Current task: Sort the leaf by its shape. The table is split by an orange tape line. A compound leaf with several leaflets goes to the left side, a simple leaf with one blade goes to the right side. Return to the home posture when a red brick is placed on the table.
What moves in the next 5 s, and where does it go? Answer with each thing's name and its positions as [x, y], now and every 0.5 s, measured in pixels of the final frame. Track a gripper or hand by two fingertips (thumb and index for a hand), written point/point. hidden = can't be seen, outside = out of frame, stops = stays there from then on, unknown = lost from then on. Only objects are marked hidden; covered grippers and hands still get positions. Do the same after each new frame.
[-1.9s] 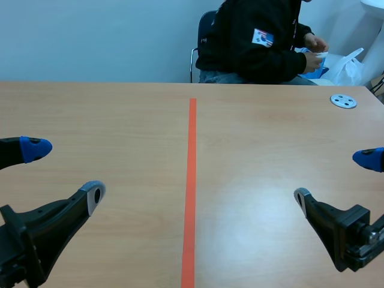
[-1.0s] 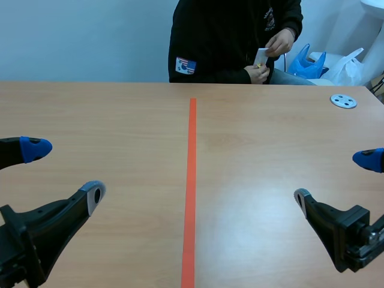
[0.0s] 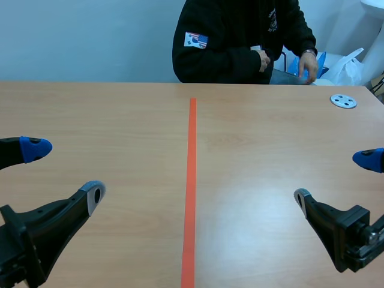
small white card with round leaf: [256, 53] [232, 109] [207, 164] [187, 208] [187, 208] [187, 208] [187, 208] [187, 208] [186, 198] [160, 155] [80, 125]
tall white card with narrow leaf: hidden hidden hidden hidden hidden hidden hidden hidden hidden [335, 79] [296, 86]
hand on the left: [264, 53]/[269, 59] [240, 103]/[234, 112] [216, 154]/[200, 164] [197, 194]/[172, 206] outside outside [277, 83]/[279, 86] [273, 83]/[276, 86] outside [263, 82]/[267, 85] [256, 83]/[259, 86]
hand on the right: [301, 76]/[308, 83] [301, 79]/[312, 84] [302, 81]/[315, 85] [303, 81]/[317, 84] [301, 70]/[309, 74] [300, 62]/[304, 67] outside outside [342, 81]/[347, 85] [343, 73]/[340, 82] [301, 83]/[310, 86]
robot's left gripper: [47, 149]/[95, 182] [47, 149]/[96, 183] [47, 149]/[96, 183] [47, 150]/[96, 183] [67, 185]/[108, 224] [108, 202]/[140, 239] [168, 198]/[198, 233] [183, 199]/[196, 214] [191, 202]/[192, 202] [163, 152]/[163, 152] [71, 124]/[71, 124]

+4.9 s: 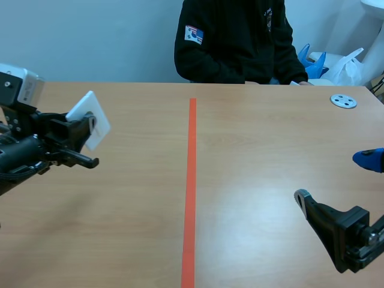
small white card with round leaf: [88, 121] [46, 143] [22, 158] [25, 163] stops
tall white card with narrow leaf: [296, 86] hidden hidden hidden hidden hidden [224, 100] [198, 174] [189, 192] stops
hand on the left: [256, 83]/[259, 86] outside outside outside outside outside [220, 123]/[210, 131] [209, 184]/[186, 188] [210, 198]/[169, 194] outside outside
robot's left gripper: [88, 119]/[88, 119] [34, 144]/[35, 144] [17, 160]/[17, 160] outside/[37, 151] [11, 113]/[61, 124] [53, 164]/[104, 189] [56, 194]/[108, 224] [56, 193]/[108, 223] [57, 189]/[109, 224] [102, 199]/[143, 231] [155, 195]/[189, 226]
robot's right gripper: [302, 193]/[356, 160] [302, 193]/[356, 160] [302, 193]/[356, 160] [302, 193]/[356, 160] [302, 193]/[356, 160] [303, 192]/[357, 159] [328, 206]/[380, 170] [326, 204]/[378, 166] stops

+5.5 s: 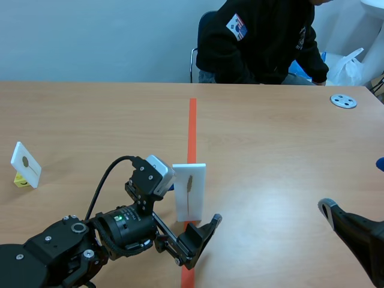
tall white card with narrow leaf: [189, 192] [189, 192] [185, 180] [139, 137] [64, 131] [27, 149] [22, 161] [18, 172] [15, 179] stops
white card with curved fern leaf: hidden hidden [321, 82] [339, 72] [331, 63] [283, 75] hidden hidden hidden hidden [290, 83]
white card with triangular fern leaf: hidden hidden hidden hidden [326, 79] [293, 83] hidden hidden hidden hidden hidden
hand on the left: outside outside outside outside [272, 79]/[274, 83] [277, 77]/[279, 83] [273, 79]/[276, 84] [269, 82]/[272, 85] [268, 83]/[272, 86] [273, 82]/[277, 85] [277, 81]/[282, 85]
hand on the right: [314, 83]/[322, 86] [316, 79]/[318, 83] [317, 77]/[314, 81] [328, 75]/[333, 70] [320, 70]/[334, 64] [286, 74]/[297, 81] [293, 77]/[304, 83] [300, 81]/[312, 85] [304, 83]/[317, 86] stops
robot's left gripper: [180, 184]/[215, 214] [190, 193]/[197, 199] [193, 192]/[194, 193] [153, 138]/[153, 138] [63, 130]/[63, 130] [31, 161]/[31, 161] [14, 182]/[14, 182] outside/[31, 175] outside/[6, 114] outside/[48, 106] [43, 161]/[89, 189]
robot's right gripper: [326, 203]/[379, 166] [325, 203]/[380, 169] [325, 203]/[380, 169] [325, 203]/[380, 169] [325, 203]/[380, 169] [325, 203]/[380, 169] [325, 203]/[380, 169] [325, 203]/[380, 169] [325, 203]/[380, 169] [338, 195]/outside [340, 194]/outside

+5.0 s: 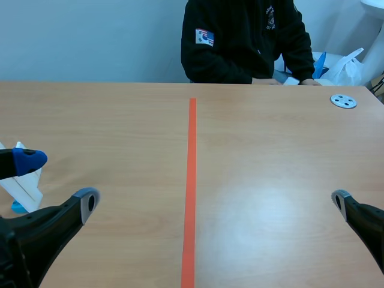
white card with curved fern leaf: [290, 83] [224, 148] [185, 188] [187, 189] [187, 189] [187, 189] [187, 189] [187, 190] [186, 189] [242, 117] [329, 112]
hand on the left: [277, 81]/[282, 85] [229, 142]/[211, 143] [209, 169]/[173, 169] [235, 130]/[203, 131] [266, 76]/[268, 81] [266, 82]/[269, 85] [264, 83]/[268, 86] [264, 83]/[268, 86] [264, 83]/[268, 86] outside outside
hand on the right: [303, 83]/[316, 86] [306, 84]/[317, 86] [308, 85]/[317, 86] [307, 84]/[315, 86] [300, 83]/[310, 85] [296, 81]/[304, 84] [295, 82]/[304, 85] [295, 82]/[304, 85] [295, 82]/[304, 85] [294, 81]/[303, 84] [293, 81]/[299, 84]
robot's left gripper: [43, 161]/[89, 189] [32, 185]/[75, 205] stops
robot's right gripper: [340, 194]/outside [340, 194]/outside [340, 194]/outside [328, 170]/[382, 135] [263, 182]/[301, 152] [214, 189]/[245, 157] [166, 206]/[196, 170] [176, 198]/[188, 182] [180, 188]/[181, 186] [230, 110]/[233, 108] [366, 62]/[369, 62]

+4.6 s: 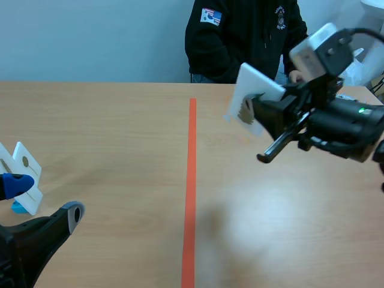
white card with curved fern leaf: [256, 100] [347, 115] [381, 134] [371, 150] [365, 157] [362, 160] [360, 162] stops
white card with triangular fern leaf: hidden hidden hidden hidden hidden hidden [283, 85] [283, 85] [300, 54] [212, 145] [189, 176]
hand on the left: outside outside outside outside outside outside outside outside [298, 51]/[299, 61] [218, 142]/[198, 147] [218, 138]/[199, 144]
hand on the right: [294, 81]/[302, 84] [292, 81]/[299, 84] [287, 81]/[292, 83] [283, 80]/[288, 83] [283, 80]/[288, 83] [283, 79]/[288, 83] [283, 78]/[288, 82] [283, 78]/[288, 82] [292, 74]/[305, 82] [288, 81]/[297, 85] [303, 77]/[310, 80]
robot's left gripper: [30, 184]/[74, 204] [30, 184]/[74, 204] [30, 184]/[74, 204] [30, 182]/[74, 202] [30, 176]/[74, 195] [30, 176]/[74, 195] [30, 176]/[74, 195] [28, 178]/[76, 200] [20, 173]/[64, 199] stops
robot's right gripper: [251, 98]/[253, 96] outside outside [361, 141]/[363, 141] [357, 151]/[365, 152] [342, 141]/outside [374, 105]/outside [337, 124]/outside [311, 155]/[373, 133] stops

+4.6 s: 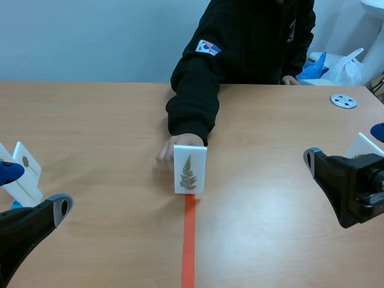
white card with triangular fern leaf: [190, 169] [189, 177] [188, 185] [187, 190] [187, 190] [187, 191] [192, 184] [240, 131] [329, 121] [366, 162] [370, 178]
hand on the left: [199, 164]/[172, 169] [223, 132]/[206, 138] [248, 99]/[240, 107] [267, 81]/[267, 86] [262, 83]/[264, 86] outside outside outside outside outside [281, 77]/[285, 83]
hand on the right: [287, 83]/[294, 86] [307, 76]/[314, 78] [327, 69]/[333, 71] [323, 65]/[327, 68] [304, 73]/[311, 75] [309, 73]/[323, 69] outside outside outside outside [312, 57]/[329, 60]
robot's right gripper: [311, 153]/[373, 131] [308, 156]/[368, 133] [269, 167]/[314, 146] [213, 190]/[245, 159] [163, 209]/[193, 173] [175, 204]/[185, 190] [179, 196]/[181, 194] [225, 133]/[227, 131] [327, 117]/[330, 116] [354, 164]/[357, 164] [361, 178]/[364, 178]

